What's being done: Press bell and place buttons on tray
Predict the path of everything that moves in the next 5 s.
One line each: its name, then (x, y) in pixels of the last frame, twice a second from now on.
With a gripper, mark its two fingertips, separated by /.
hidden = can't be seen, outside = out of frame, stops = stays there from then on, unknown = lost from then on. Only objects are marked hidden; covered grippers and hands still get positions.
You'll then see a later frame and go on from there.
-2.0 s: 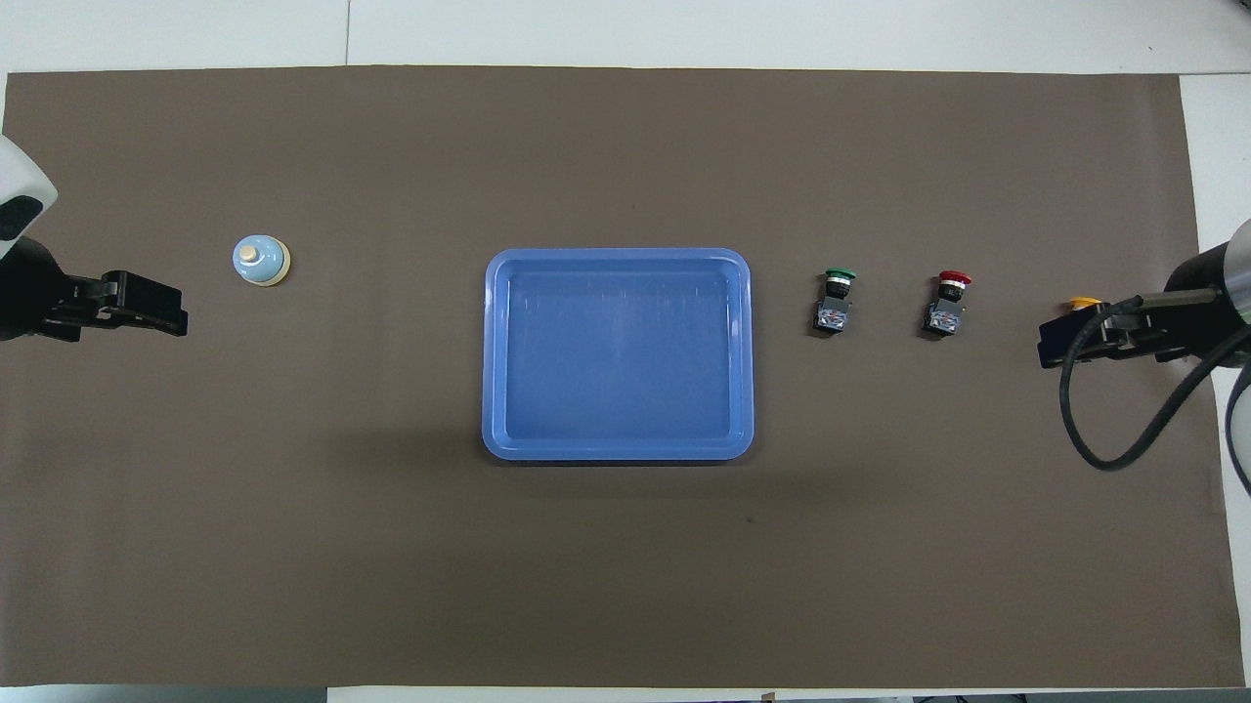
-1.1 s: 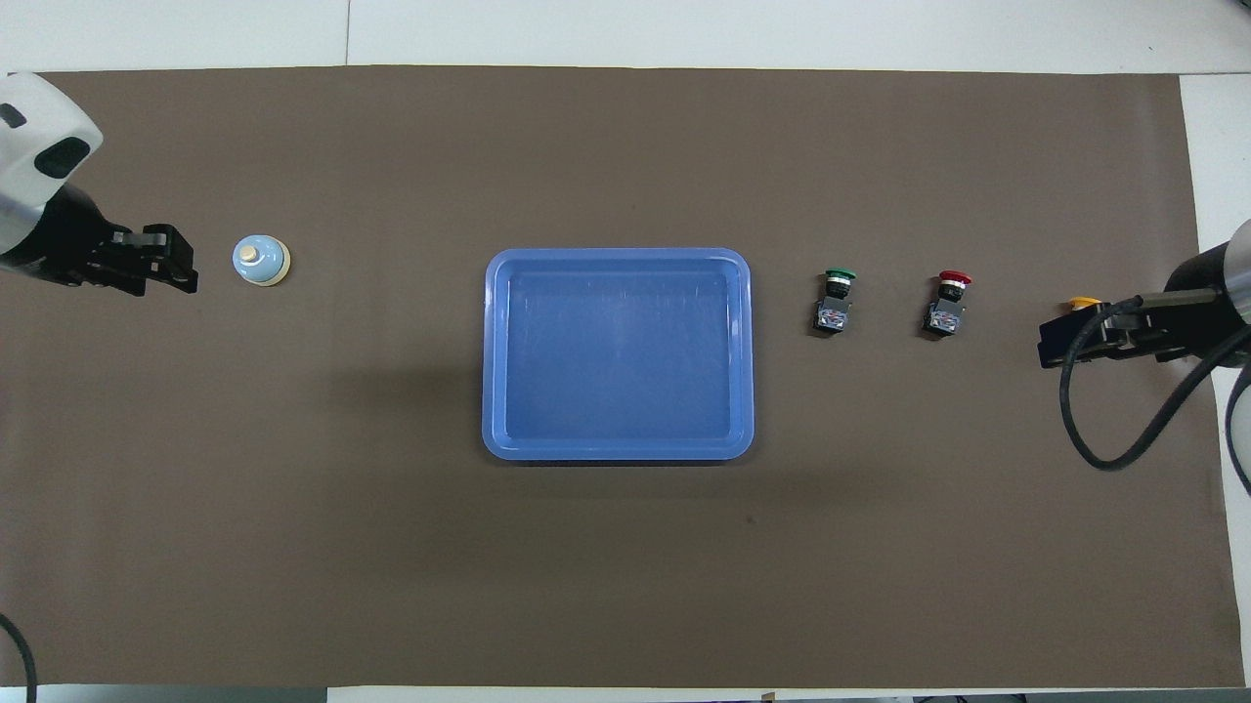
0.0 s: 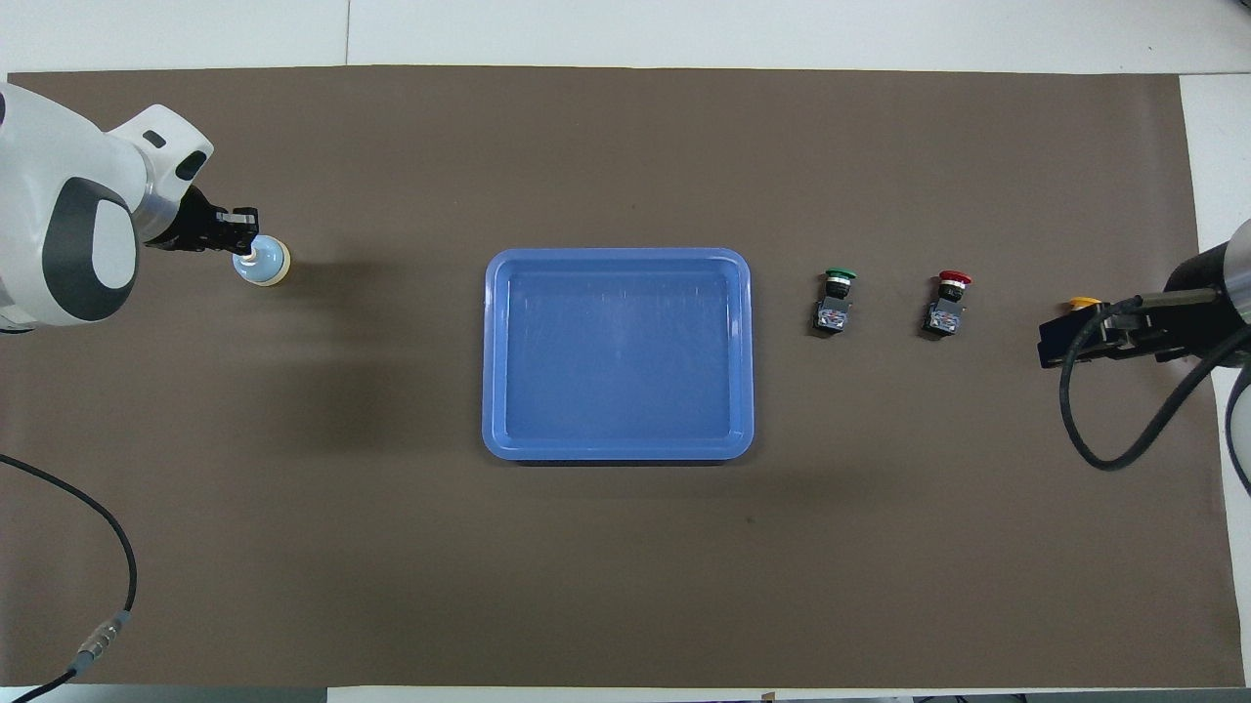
robot's left gripper: (237, 241)/(236, 241) (238, 246)/(237, 246) (233, 241)/(232, 241) (242, 246)/(241, 246) (241, 246)/(240, 246) (144, 248)/(139, 248) (102, 301)/(26, 312) (119, 321)/(12, 336) (125, 332)/(19, 346) stops
robot's right gripper: (1158, 348)/(1049, 354) (1158, 348)/(1049, 354) (1158, 348)/(1049, 354) (1158, 348)/(1049, 354) (1158, 348)/(1049, 354) (1158, 348)/(1049, 354) (1158, 348)/(1049, 354) (1158, 348)/(1049, 354) (1154, 348)/(1045, 354) (1138, 346)/(1031, 353) (980, 336)/(890, 326)

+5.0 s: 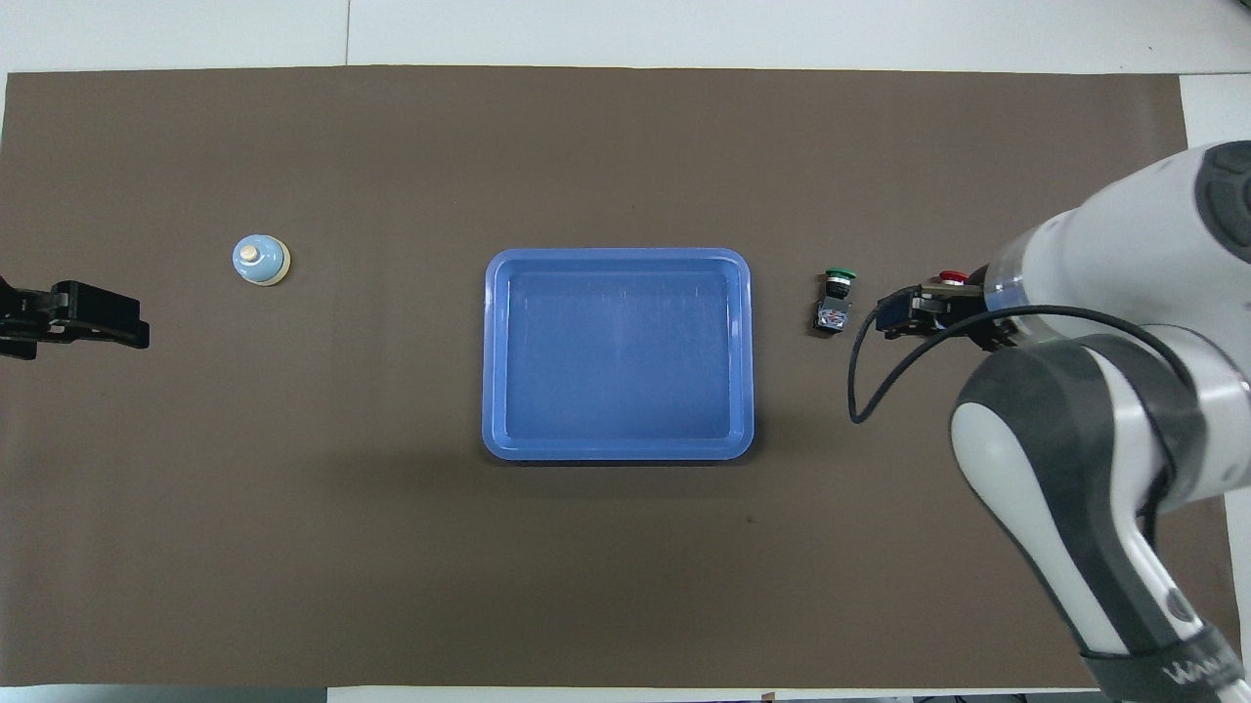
green-capped push button: (835, 301) (835, 301) (835, 301) (835, 301) (834, 298) (824, 278) hidden hidden hidden (692, 373) (692, 373)
robot's right gripper: (986, 338)/(896, 328) (887, 328)/(816, 312) (868, 328)/(803, 309) (858, 321)/(803, 305) (843, 314)/(815, 306) (840, 296)/(809, 288) (750, 329)/(718, 323) (717, 365)/(687, 360) (708, 385)/(679, 380) (744, 375)/(675, 357) (919, 302)/(844, 277)

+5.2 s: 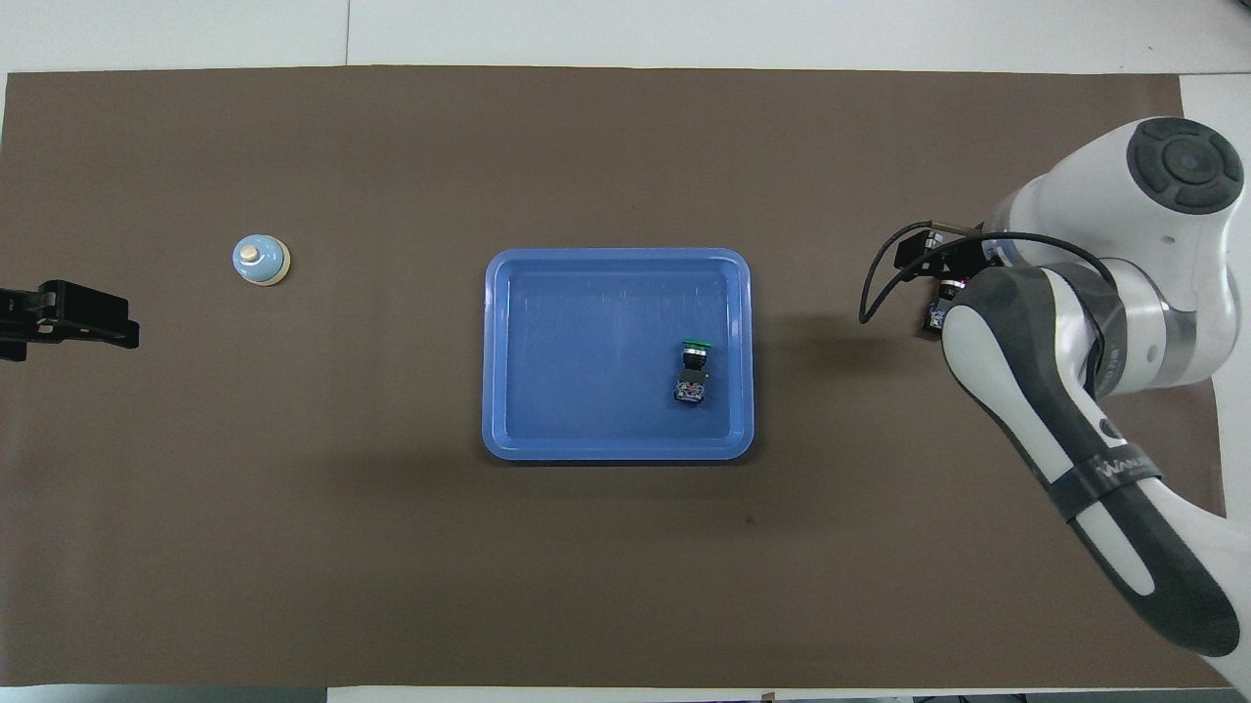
red-capped push button: (948, 303) (948, 303) (948, 303) (896, 286) (833, 266) hidden hidden hidden (625, 373) stops
robot's right gripper: (988, 292)/(912, 271) (999, 309)/(931, 291) (967, 318)/(927, 307) (945, 308)/(915, 301) (815, 297)/(781, 291) (631, 380)/(600, 373) (636, 382)/(608, 376) (649, 388)/(603, 374) (733, 338)/(669, 300) (1006, 282)/(928, 257) (1128, 306)/(1053, 288)

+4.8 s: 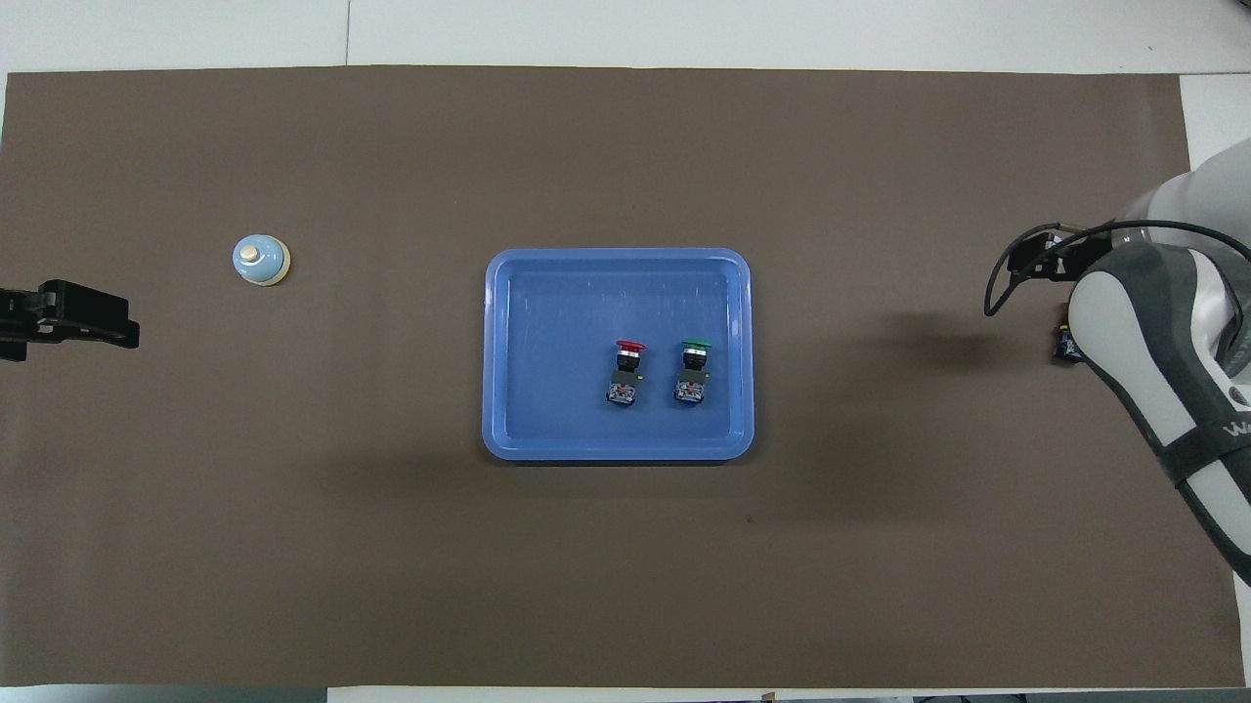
yellow-capped push button: (1079, 330) (1079, 330) (1079, 330) (1068, 322) (1057, 314) hidden hidden hidden hidden (551, 383) (551, 383)
robot's left gripper: (119, 334)/(12, 349) (119, 334)/(12, 349) (119, 334)/(12, 349) (119, 334)/(12, 349) (120, 334)/(13, 349) (119, 334)/(13, 349) (119, 334)/(13, 349) (119, 334)/(13, 349) (119, 334)/(13, 349) (119, 304)/(40, 316) (127, 273)/(126, 273)
robot's right gripper: (1095, 292)/(1017, 273) (1130, 316)/(1058, 296) (1107, 334)/(1040, 316) (1086, 332)/(1055, 326) (1023, 293)/(990, 290) (812, 297)/(777, 290) (619, 358)/(587, 352) (585, 364)/(554, 360) (568, 387)/(538, 386) (618, 355)/(548, 343) (864, 274)/(774, 258)

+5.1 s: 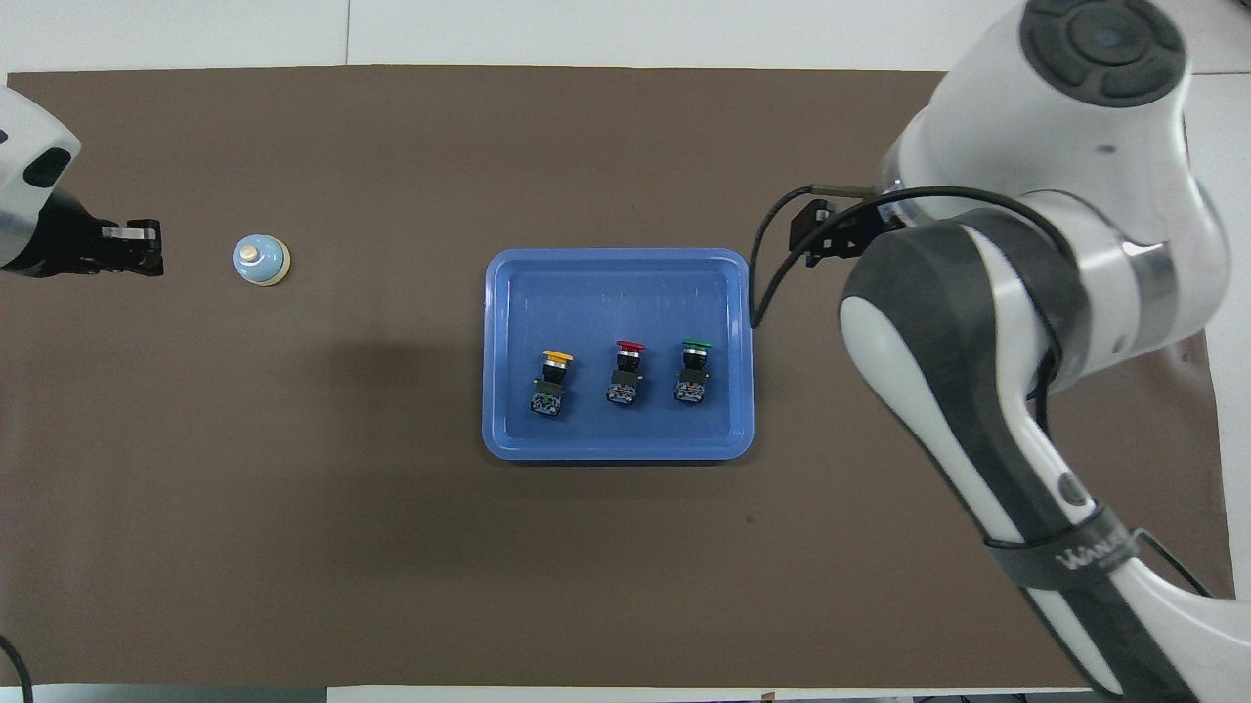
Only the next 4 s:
robot's left gripper: (137, 267)/(136, 267) (199, 229)/(199, 229) (223, 236)/(223, 236) (235, 245)/(234, 245) (238, 247)/(237, 247) (167, 239)/(166, 239) (97, 299)/(13, 313) (113, 326)/(9, 345) (124, 320)/(23, 338)
robot's right gripper: (895, 270)/(803, 257) (1114, 255)/(1011, 257) (1185, 322)/(1072, 321) (1196, 332)/(1084, 330) stops

